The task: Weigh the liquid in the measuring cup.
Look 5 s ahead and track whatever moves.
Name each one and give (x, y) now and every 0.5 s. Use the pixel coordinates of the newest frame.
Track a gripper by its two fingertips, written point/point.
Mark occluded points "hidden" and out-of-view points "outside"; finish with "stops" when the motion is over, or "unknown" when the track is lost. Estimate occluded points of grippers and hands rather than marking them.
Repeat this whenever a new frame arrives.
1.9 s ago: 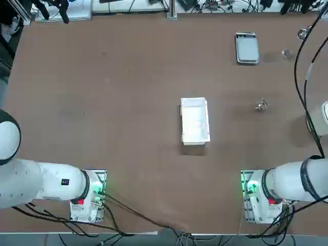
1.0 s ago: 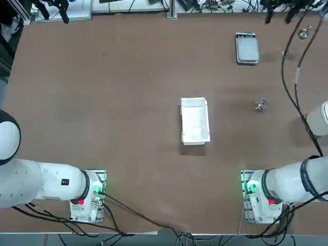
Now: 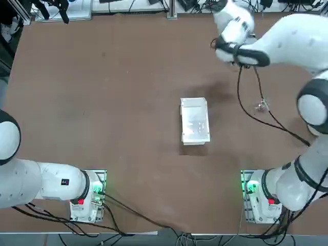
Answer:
right gripper: (239, 61)/(249, 50) (243, 77)/(249, 65) (247, 93)/(250, 80) (251, 103)/(252, 89) (256, 106)/(257, 93) (258, 108)/(260, 95) (261, 108)/(262, 95) (262, 109)/(264, 97) (263, 110)/(264, 98) (264, 111)/(265, 99) (265, 110)/(266, 101)

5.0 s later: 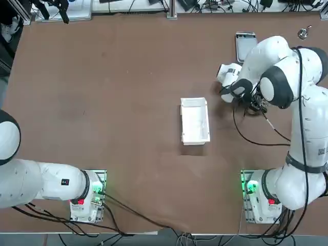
small clear measuring cup: (262, 105) (262, 96) (260, 73) hidden hidden hidden hidden hidden hidden (247, 47) (247, 47)
right gripper: (265, 110)/(266, 101) (264, 101)/(265, 93) (262, 77)/(263, 69) (254, 60)/(255, 52) (252, 57)/(252, 48) (249, 53)/(249, 45) (248, 53)/(248, 43) (246, 49)/(247, 36) (241, 35)/(245, 22) (244, 19)/(254, 8) outside

